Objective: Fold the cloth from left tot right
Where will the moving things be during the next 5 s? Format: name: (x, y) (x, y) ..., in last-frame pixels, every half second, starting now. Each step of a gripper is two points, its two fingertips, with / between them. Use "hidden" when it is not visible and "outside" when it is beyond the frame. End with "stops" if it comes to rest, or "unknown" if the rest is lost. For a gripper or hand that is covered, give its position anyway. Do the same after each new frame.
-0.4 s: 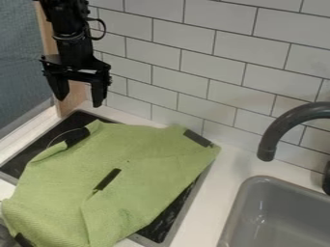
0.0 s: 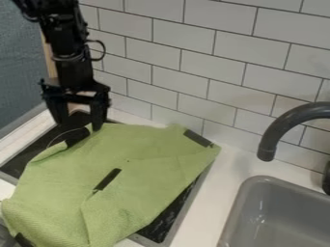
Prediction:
green cloth: (103, 180) (103, 180) (103, 180) (103, 180) (103, 181) (102, 182) (105, 186) (109, 191) (114, 196) (120, 201) (126, 205)
black robot gripper: (61, 124)/(96, 130) (66, 143)/(102, 151) (71, 162)/(108, 171) (75, 181)/(113, 191) (85, 187)/(111, 195) (95, 191)/(107, 195) (106, 187)/(114, 190) (116, 181)/(124, 185) (129, 187)/(138, 191) (148, 212)/(157, 215) (162, 235)/(171, 239)

